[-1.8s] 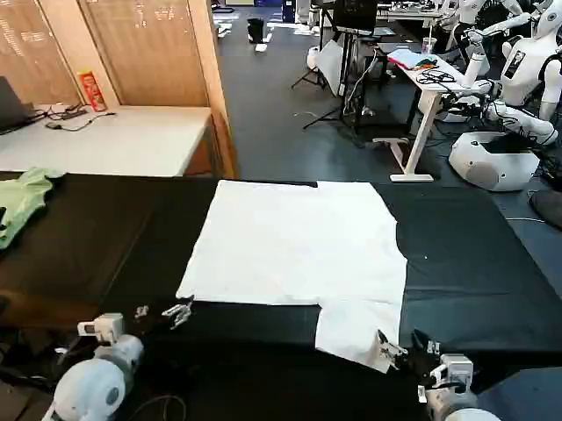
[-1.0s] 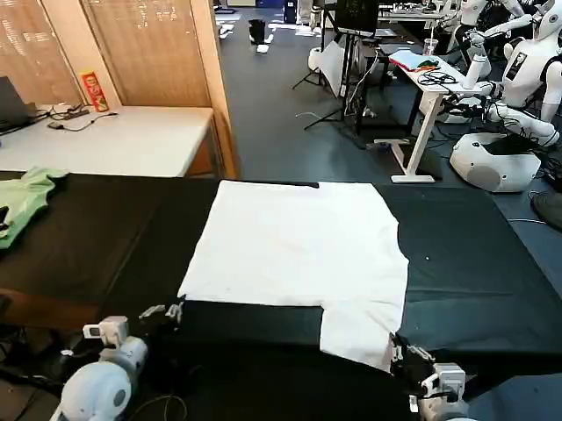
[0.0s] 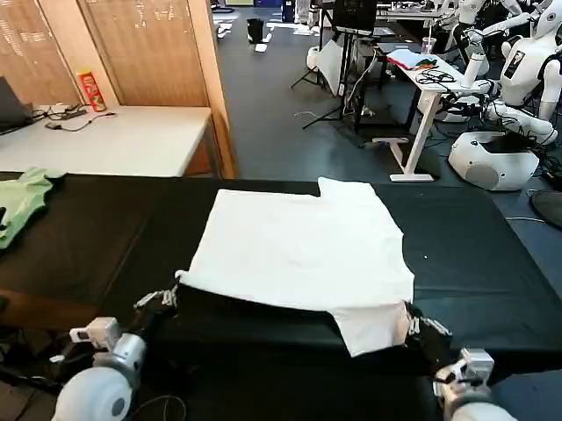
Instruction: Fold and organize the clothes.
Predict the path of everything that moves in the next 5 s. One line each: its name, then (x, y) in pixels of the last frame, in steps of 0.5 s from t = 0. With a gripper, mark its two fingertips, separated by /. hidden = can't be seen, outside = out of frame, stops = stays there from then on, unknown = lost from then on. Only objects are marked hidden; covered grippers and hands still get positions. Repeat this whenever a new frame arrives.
white t-shirt: (307, 258) (302, 239) (302, 238) (302, 237) (302, 237) (300, 238) (297, 246) (293, 261) (291, 270) stops
robot's left gripper: (181, 275)/(181, 275) (190, 247)/(190, 247) (182, 241)/(210, 241) (181, 257)/(209, 256) (193, 270)/(198, 270) (195, 273)/(195, 273) (183, 284)/(183, 284) (153, 305)/(184, 308) (142, 301)/(176, 304) (161, 233)/(190, 234) (188, 215)/(213, 216)
robot's right gripper: (406, 283)/(407, 283) (393, 247)/(394, 247) (378, 246)/(405, 243) (388, 277)/(417, 274) (394, 286)/(411, 285) (404, 285)/(406, 285) (413, 302)/(413, 302) (396, 324)/(428, 321) (393, 298)/(427, 293) (386, 226)/(415, 222) (372, 205)/(396, 204)

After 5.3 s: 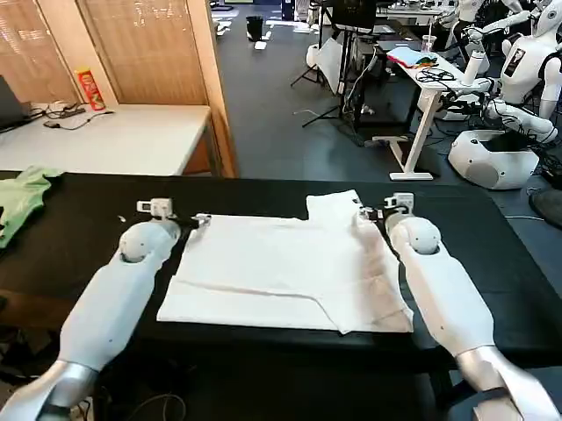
white t-shirt: (291, 270) (291, 270) (291, 270) (291, 269) (288, 276) (286, 284) (287, 287) stops
robot's left gripper: (190, 213)/(214, 214) (192, 214)/(216, 213) (204, 214)/(209, 214) (203, 211)/(207, 211) (192, 212)/(197, 212) (180, 243)/(185, 244) (177, 265)/(182, 267) (162, 282)/(191, 289) (164, 267)/(193, 269) (179, 255)/(205, 253) (190, 257)/(190, 257)
robot's right gripper: (361, 203)/(385, 201) (357, 210)/(380, 209) (365, 213)/(366, 213) (369, 208)/(369, 208) (374, 210)/(374, 210) (381, 244)/(382, 244) (389, 273)/(389, 273) (378, 287)/(406, 280) (392, 252)/(422, 249) (380, 248)/(406, 250) (387, 252)/(388, 252)

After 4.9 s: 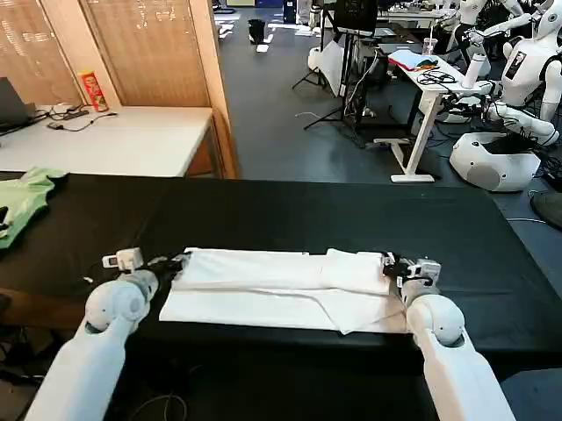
white t-shirt: (287, 291) (286, 291) (285, 291) (285, 291) (285, 291) (279, 290) (247, 286) (230, 283) (247, 285) (263, 286) (270, 287)
robot's left gripper: (189, 256)/(190, 256) (177, 249)/(203, 249) (168, 239)/(195, 240) (170, 261)/(198, 260) (168, 278)/(196, 277) (180, 280)/(186, 280) (163, 271)/(163, 271) (148, 263)/(148, 263) (247, 267)/(247, 267) (295, 268)/(295, 268) (294, 268)/(323, 272)
robot's right gripper: (387, 252)/(388, 252) (391, 254)/(392, 254) (386, 247)/(414, 248) (390, 249)/(421, 249) (392, 249)/(423, 249) (390, 249)/(422, 248) (392, 248)/(424, 248) (391, 252)/(423, 253) (397, 259)/(430, 261) (396, 262)/(428, 263) (394, 265)/(426, 265)

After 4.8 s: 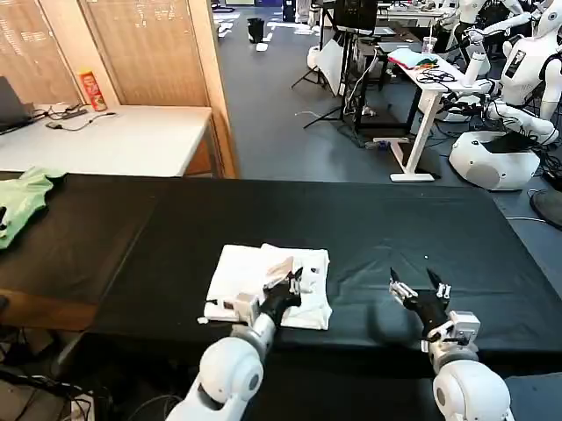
white t-shirt: (270, 287) (270, 287) (270, 287) (270, 287) (270, 287) (270, 287) (270, 287) (250, 282) (202, 270) (148, 248) (190, 264)
robot's left gripper: (304, 267)/(304, 267) (314, 274)/(342, 277) (295, 241)/(326, 250) (237, 244)/(267, 253) (229, 256)/(259, 263) (223, 263)/(251, 265) (217, 268)/(239, 261) (225, 270)/(225, 270) (214, 263)/(214, 263) (126, 219)/(126, 219) (204, 246)/(234, 256)
robot's right gripper: (395, 264)/(427, 265) (383, 267)/(415, 266) (338, 271)/(367, 261) (284, 279)/(309, 262) (303, 262)/(330, 252) (347, 244)/(376, 241) (349, 248)/(379, 245) (348, 250)/(379, 246) (354, 251)/(384, 248) (351, 254)/(382, 251) (348, 265)/(378, 262)

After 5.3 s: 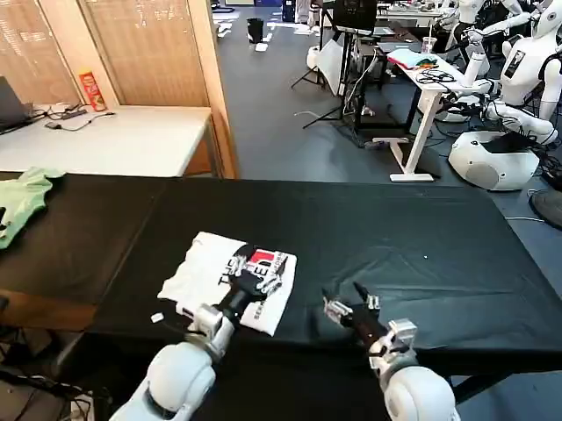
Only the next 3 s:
white t-shirt: (232, 282) (232, 282) (233, 282) (254, 277) (270, 273) stops
robot's left gripper: (258, 248)/(289, 263) (248, 243)/(279, 258) (235, 248)/(267, 261) (221, 252)/(253, 262) (208, 266)/(240, 271) (180, 293)/(214, 296) (156, 338)/(191, 339)
robot's right gripper: (331, 281)/(359, 277) (289, 284)/(316, 281) (287, 283)/(288, 282) (303, 263)/(328, 259) (333, 259)/(362, 251) (369, 303)/(404, 298) (392, 349)/(432, 349)

